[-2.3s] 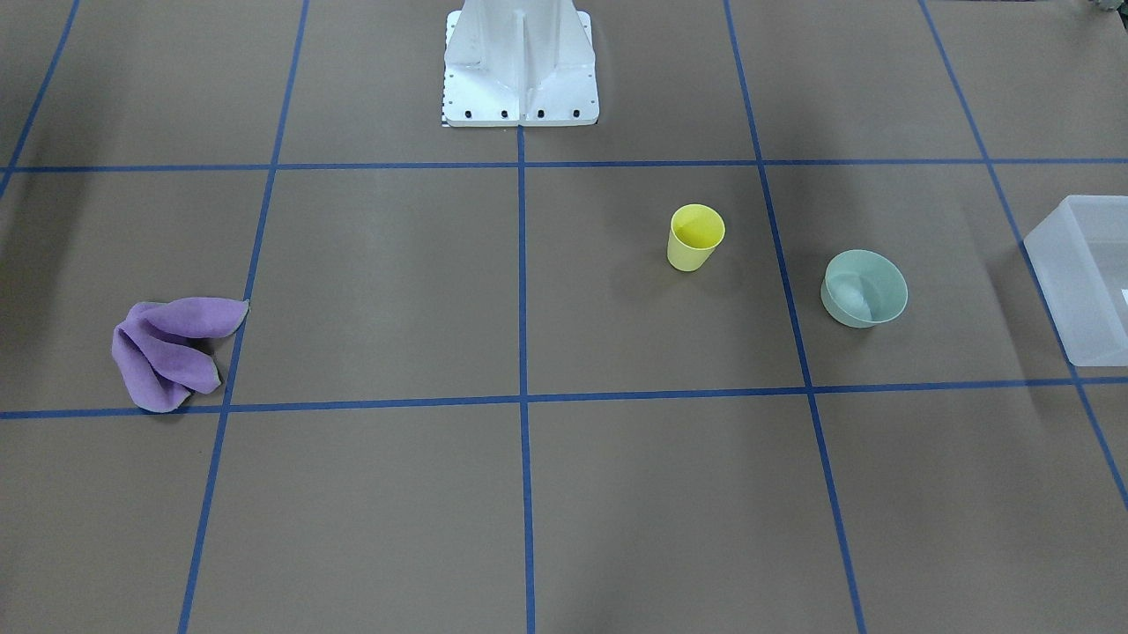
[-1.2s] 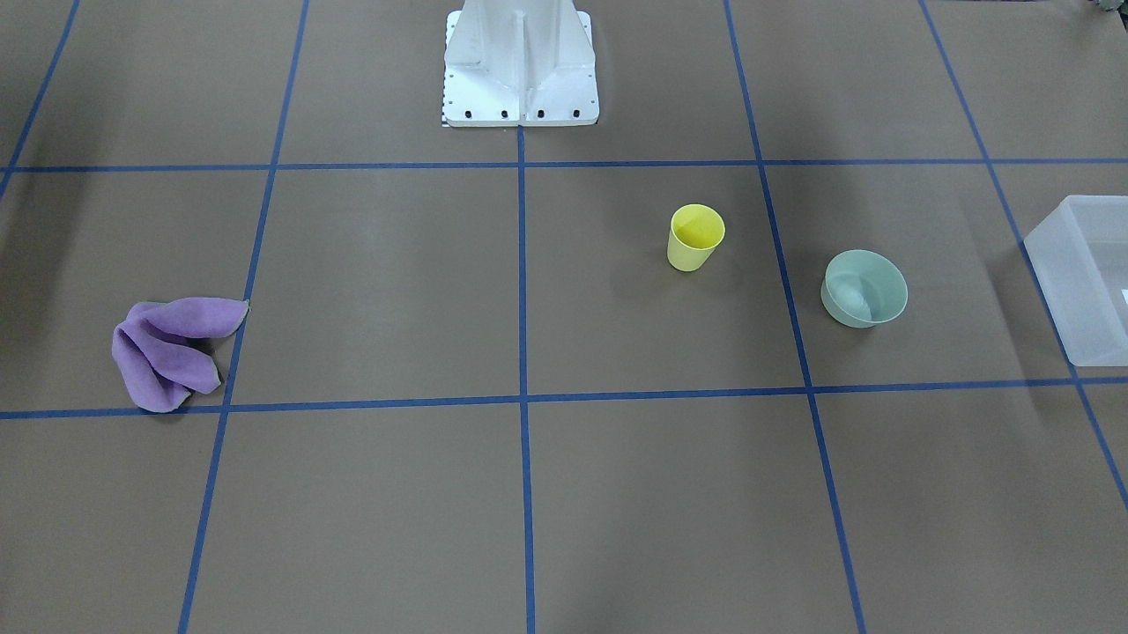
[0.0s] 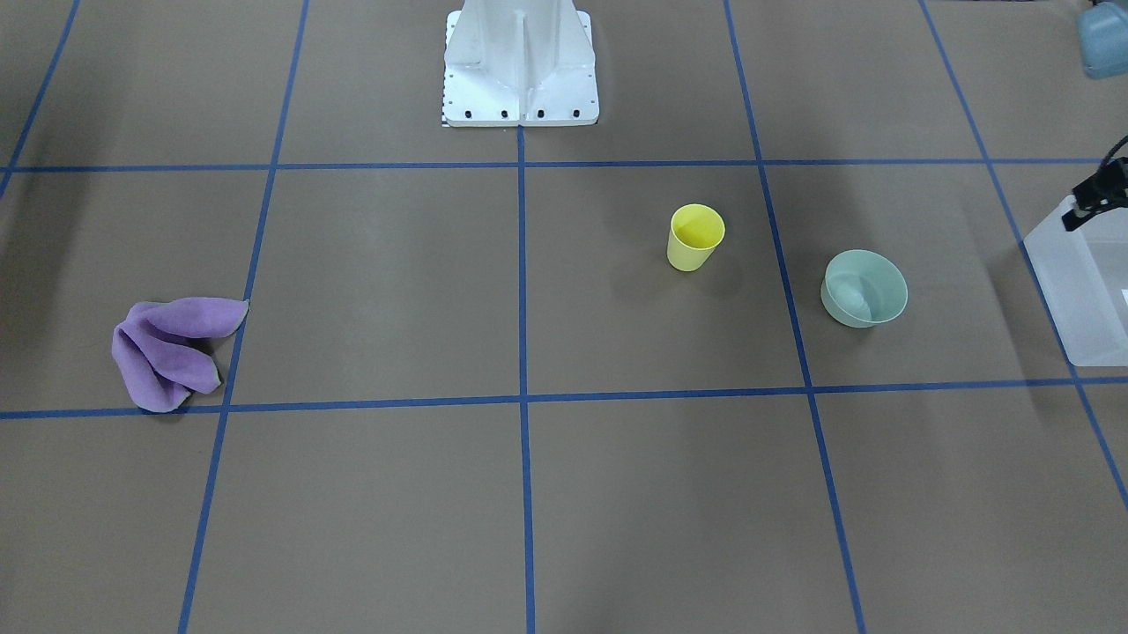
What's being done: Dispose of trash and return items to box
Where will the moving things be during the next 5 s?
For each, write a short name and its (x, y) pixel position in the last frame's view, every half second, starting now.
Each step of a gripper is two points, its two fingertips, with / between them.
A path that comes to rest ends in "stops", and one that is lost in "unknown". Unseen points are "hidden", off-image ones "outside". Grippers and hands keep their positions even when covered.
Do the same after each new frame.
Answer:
pale green bowl: (864, 289) (864, 289) (864, 289) (869, 285) (880, 278) (890, 271) hidden hidden hidden hidden hidden
robot's left gripper: (1068, 238)/(1004, 238) (928, 258)/(866, 263) (865, 290)/(808, 295) (843, 305)/(805, 308) (825, 295)/(824, 295) (906, 263)/(904, 263) (1110, 265)/(1108, 265) outside outside outside (1123, 294)/(1121, 294)

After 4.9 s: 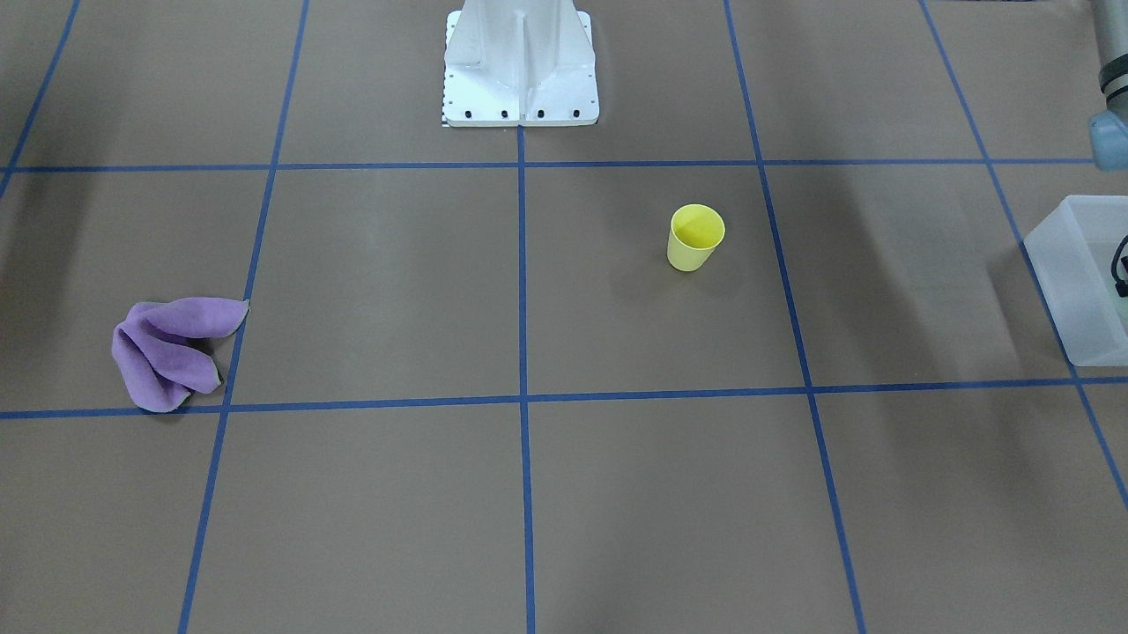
yellow cup: (694, 238) (694, 238) (694, 238) (694, 238) (694, 238) (694, 238) (694, 238) (719, 236) (780, 232) (841, 227) (970, 230)
robot's left gripper: (1123, 293)/(1121, 294) outside/(1099, 293) (1116, 243)/(1068, 245) (922, 213)/(874, 217) (746, 204)/(701, 207) (707, 221)/(664, 223) (695, 234)/(656, 236) (674, 236)/(667, 236) (689, 226)/(687, 226) (810, 214)/(809, 214) (968, 217)/(966, 217)
robot's right gripper: outside outside outside outside outside outside outside outside outside outside (73, 280)/(10, 277)

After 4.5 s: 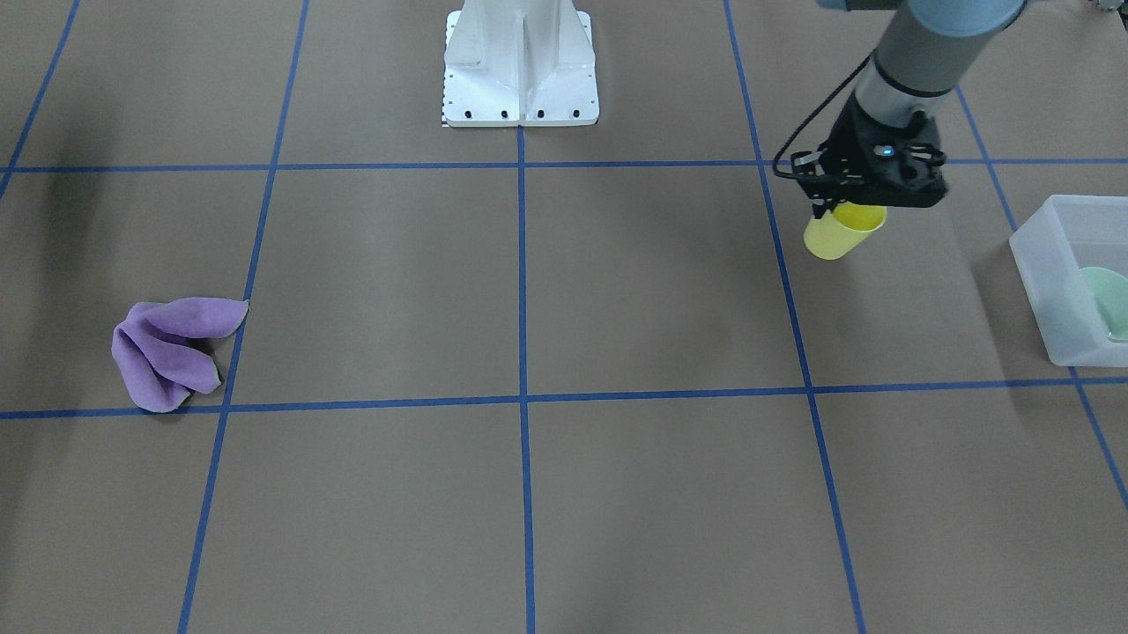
yellow cup: (844, 227) (977, 230) (1038, 240) (1090, 250) (1119, 255) hidden hidden hidden hidden hidden hidden
purple cloth: (173, 349) (173, 349) (173, 349) (173, 349) (163, 342) (128, 314) (67, 263) (14, 218) hidden hidden hidden
robot's left gripper: (820, 214)/(819, 214) (976, 217)/(974, 217) (1046, 224)/(1044, 224) (1108, 228)/(1106, 228) outside outside outside outside outside outside outside
robot's right gripper: outside (79, 282)/(16, 279) (152, 303)/(90, 302) (167, 324)/(122, 323) (140, 324)/(138, 324) (92, 284)/(90, 284) outside outside outside outside outside

